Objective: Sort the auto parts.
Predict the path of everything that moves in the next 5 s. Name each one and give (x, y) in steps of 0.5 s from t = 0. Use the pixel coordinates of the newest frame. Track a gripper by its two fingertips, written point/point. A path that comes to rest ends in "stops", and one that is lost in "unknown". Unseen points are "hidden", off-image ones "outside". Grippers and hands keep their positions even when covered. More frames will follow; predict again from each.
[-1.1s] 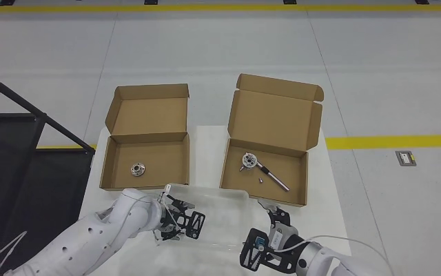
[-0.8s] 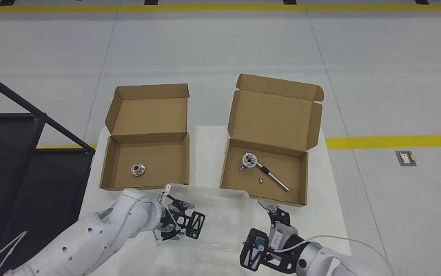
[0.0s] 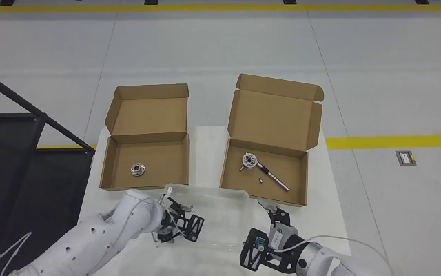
robot's left gripper: (189, 203)/(172, 244) (190, 207)/(175, 244) (191, 210)/(180, 239) (190, 212)/(182, 235) (190, 216)/(186, 227) (193, 214)/(189, 225) (195, 209)/(191, 220) (196, 208)/(193, 219) (196, 197)/(195, 208) (195, 190)/(195, 202) (190, 173)/(192, 185)

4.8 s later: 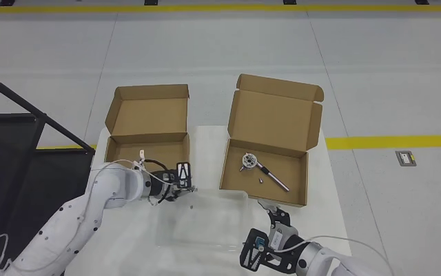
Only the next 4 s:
small metal part: (195, 189) (197, 185) (190, 174) (179, 164) (165, 158) (154, 159) (156, 164) (161, 164) (161, 163)
robot's left gripper: (190, 177)/(191, 189) (190, 173)/(192, 185) (182, 164)/(185, 175) (164, 148)/(169, 157) (154, 151)/(160, 159) (145, 154)/(152, 160) (148, 161)/(155, 166) (153, 159)/(161, 167) (153, 151)/(165, 162)

